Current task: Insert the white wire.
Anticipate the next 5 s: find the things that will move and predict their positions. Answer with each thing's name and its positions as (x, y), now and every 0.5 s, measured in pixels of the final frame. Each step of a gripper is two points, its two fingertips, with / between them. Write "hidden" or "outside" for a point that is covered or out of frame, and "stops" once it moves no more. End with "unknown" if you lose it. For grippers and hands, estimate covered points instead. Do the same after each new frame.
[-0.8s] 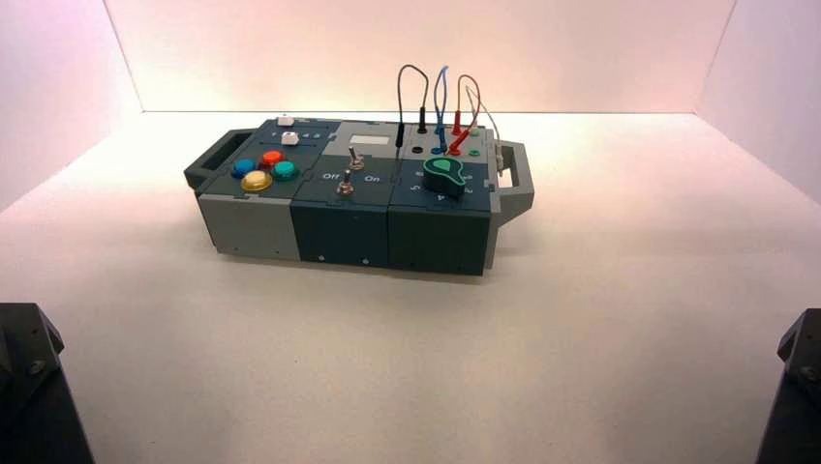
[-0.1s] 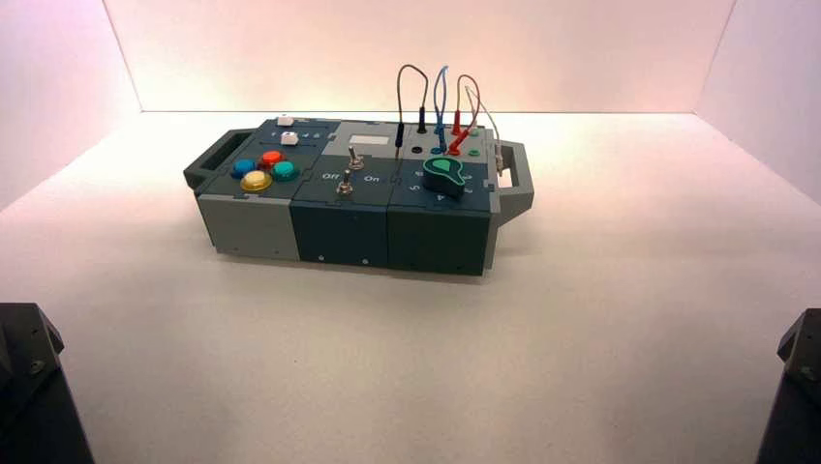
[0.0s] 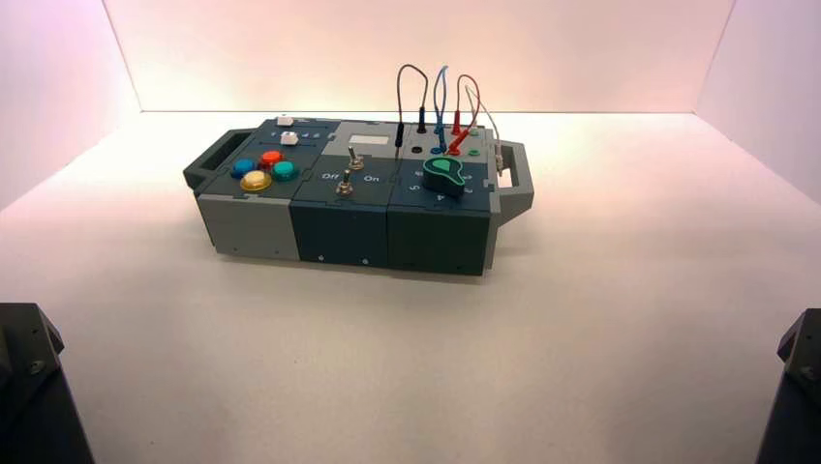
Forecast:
robot's left gripper: outside outside (272, 12)/(272, 12) (280, 44)/(280, 44) (279, 34)/(280, 35) stops
robot's right gripper: outside outside (591, 25)/(666, 11) (561, 76)/(627, 55) (524, 94)/(584, 72) (498, 118)/(554, 94) (484, 140)/(538, 116) (484, 144)/(522, 126) (508, 131)/(509, 131) (514, 113)/(514, 112) (502, 103)/(502, 103)

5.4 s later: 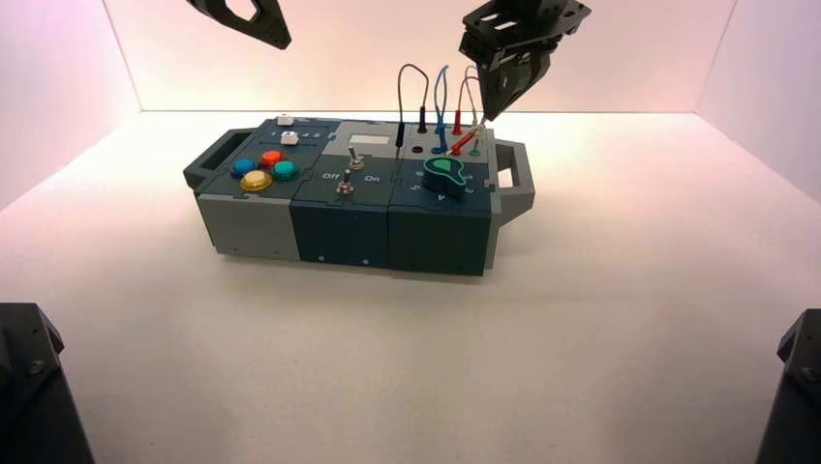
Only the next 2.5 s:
robot's right gripper: (490, 103)/(491, 102) (489, 105)/(490, 105) (486, 112)/(487, 112) (483, 125)/(484, 124) (465, 125)/(504, 105) (474, 105)/(513, 86)

